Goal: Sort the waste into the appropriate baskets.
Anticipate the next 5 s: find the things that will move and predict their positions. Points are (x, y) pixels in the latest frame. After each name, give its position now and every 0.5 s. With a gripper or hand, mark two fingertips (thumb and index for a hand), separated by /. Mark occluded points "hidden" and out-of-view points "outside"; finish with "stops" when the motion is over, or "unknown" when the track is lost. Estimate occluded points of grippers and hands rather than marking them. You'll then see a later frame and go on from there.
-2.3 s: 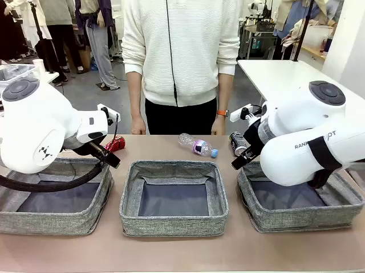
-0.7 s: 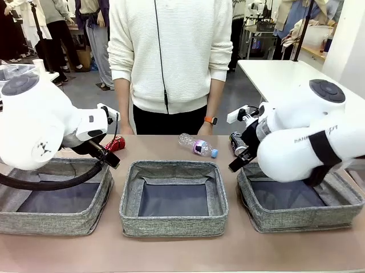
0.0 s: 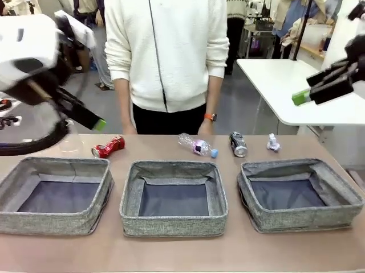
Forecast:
hand on the right: (199, 136)/(202, 144) (199, 137)/(202, 144) (199, 138)/(202, 145) (199, 136)/(202, 143) (201, 132)/(202, 137) (213, 118)/(224, 126) (219, 111)/(235, 123) (220, 111)/(236, 123) (219, 111)/(234, 124) stops
robot's left gripper: (102, 126)/(78, 105) (111, 131)/(91, 117) outside outside outside stops
robot's right gripper: (309, 84)/(295, 99) (296, 101)/(289, 115) outside (361, 101)/outside outside outside outside (351, 102)/outside (272, 130)/(263, 138) (268, 136)/(256, 147) (259, 143)/(238, 151)

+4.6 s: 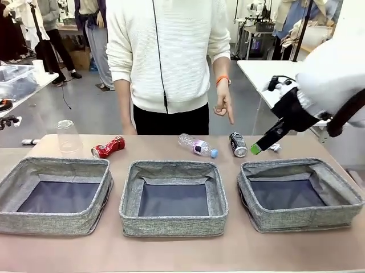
black Pepsi can: (238, 144) (238, 144) (238, 144) (238, 144) (238, 144) (239, 144) (244, 143) (263, 141) (282, 139) (295, 150) (283, 153)
hand on the left: (136, 140)/(133, 148) (135, 140)/(132, 147) (137, 140)/(134, 147) (137, 140)/(134, 147) (137, 140)/(134, 147) (137, 140)/(134, 147) (136, 140)/(134, 147) (134, 140)/(131, 147) (132, 139)/(129, 147) (125, 138)/(122, 146) (122, 137)/(119, 145)
hand on the right: (217, 111)/(233, 123) (217, 111)/(232, 123) (217, 111)/(231, 123) (216, 111)/(230, 124) (215, 111)/(230, 124) (214, 112)/(229, 125) (212, 114)/(226, 126) (207, 123)/(218, 132) (203, 133)/(209, 137) (197, 135)/(202, 140) (194, 136)/(199, 141)
robot's right gripper: (268, 138)/(254, 150) (255, 140)/(234, 146) (244, 131)/(224, 133) (248, 138)/(228, 140) (245, 143)/(226, 144) (236, 148)/(235, 148) (238, 148)/(234, 148) (241, 147)/(241, 147) (266, 145)/(266, 145) (290, 175)/(290, 175) (279, 171)/(279, 171)

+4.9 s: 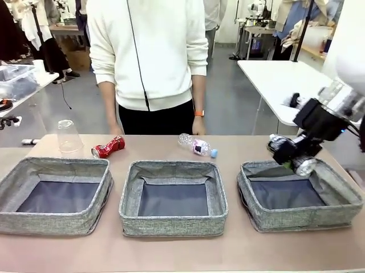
black Pepsi can: (292, 155) (247, 144) (203, 120) (170, 62) (157, 22) (163, 28) (165, 31) (166, 32) (166, 32) (166, 32) (165, 54)
hand on the left: (121, 137)/(118, 145) (125, 138)/(122, 146) (133, 139)/(129, 146) (140, 138)/(136, 146) stops
hand on the right: (194, 135)/(198, 141) (196, 136)/(200, 142) (201, 137)/(204, 144) (203, 138)/(206, 145) (203, 139)/(206, 146) (204, 139)/(206, 146) (203, 138)/(206, 146) (203, 138)/(206, 145) (197, 132)/(198, 138) (179, 120)/(181, 132) (172, 117)/(175, 132)
robot's right gripper: (286, 171)/(286, 171) (240, 164)/(240, 164) (189, 155)/(189, 155) (145, 96)/(145, 96) (142, 46)/(142, 46) (152, 55)/(152, 55) (160, 54)/(160, 54) stops

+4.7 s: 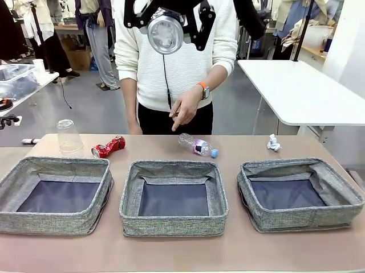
black Pepsi can: (166, 32) (165, 69) (164, 106) (165, 146) (168, 144) (169, 167) (154, 193) (146, 201) stops
hand on the left: (141, 137)/(138, 144) (141, 137)/(138, 144) (141, 137)/(138, 144) (140, 137)/(137, 144) (140, 137)/(137, 144) (140, 136)/(137, 144) (140, 137)/(136, 144) (134, 138)/(131, 145) (123, 137)/(120, 144) (122, 137)/(118, 144) (126, 138)/(123, 145)
hand on the right: (171, 115)/(173, 130) (173, 118)/(176, 134) (175, 120)/(178, 137) (179, 125)/(181, 141) (179, 126)/(181, 142) (180, 127)/(182, 143) (179, 127)/(181, 142) (185, 117)/(185, 130) (198, 134)/(202, 139) (193, 137)/(196, 144) (190, 137)/(193, 144)
robot's right gripper: (159, 54)/(159, 54) (159, 54)/(159, 54) (156, 76)/(156, 76) (160, 155)/(160, 155) (168, 154)/(158, 152) (175, 155)/(160, 154) (183, 152)/(154, 150) (184, 152)/(152, 148) (226, 109)/(198, 85) (267, 104)/(252, 75) (298, 111)/(295, 78)

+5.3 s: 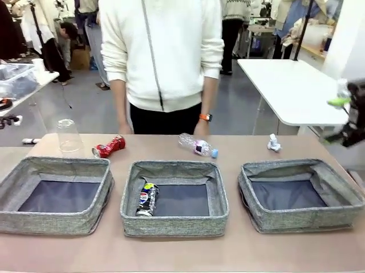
hand on the left: (132, 138)/(128, 145) (136, 138)/(132, 145) (139, 138)/(136, 145) (138, 135)/(135, 141) (120, 120)/(104, 122) (108, 112)/(84, 113) (107, 113)/(83, 115) stops
hand on the right: (194, 136)/(197, 144) (197, 137)/(200, 145) (201, 138)/(203, 145) (202, 138)/(205, 146) (201, 139)/(204, 146) (202, 140)/(205, 147) stops
robot's left gripper: outside outside outside outside outside outside outside outside outside (20, 135)/(28, 118) (22, 133)/(29, 117)
robot's right gripper: (324, 138)/(327, 103) (324, 145)/(327, 111) stops

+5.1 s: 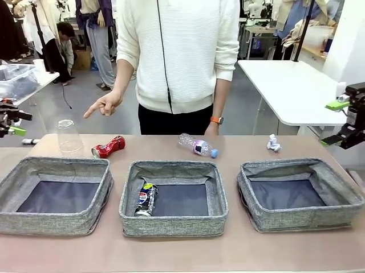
clear plastic cup: (69, 136) (69, 136) (69, 136) (69, 136) (70, 136) (72, 137) (73, 136) (62, 131) (44, 122) (25, 114) (30, 118)
hand on the left: (108, 115)/(84, 117) (107, 114)/(84, 117) (108, 114)/(85, 117) (109, 115)/(88, 118) (109, 115)/(87, 118) (109, 115)/(87, 118) (109, 115)/(87, 118) (110, 120)/(92, 123) (113, 128)/(101, 133) (116, 135)/(111, 142) (118, 136)/(113, 143)
hand on the right: (204, 139)/(207, 146) (204, 139)/(207, 146) (205, 139)/(208, 146) (205, 139)/(208, 146) (204, 138)/(207, 146) (204, 138)/(207, 146) (203, 138)/(206, 145) (199, 137)/(202, 145) (194, 137)/(197, 144) (188, 137)/(191, 144) (188, 138)/(191, 145)
robot's left gripper: (23, 133)/(30, 117) (42, 137)/(46, 124) (49, 139)/(53, 128) (62, 140)/(63, 129) (69, 140)/(71, 130) (74, 138)/(75, 134) (75, 137)/(75, 134) (72, 134)/(72, 133) (33, 120)/(33, 119) (29, 110)/(28, 111) (30, 118)/(30, 118)

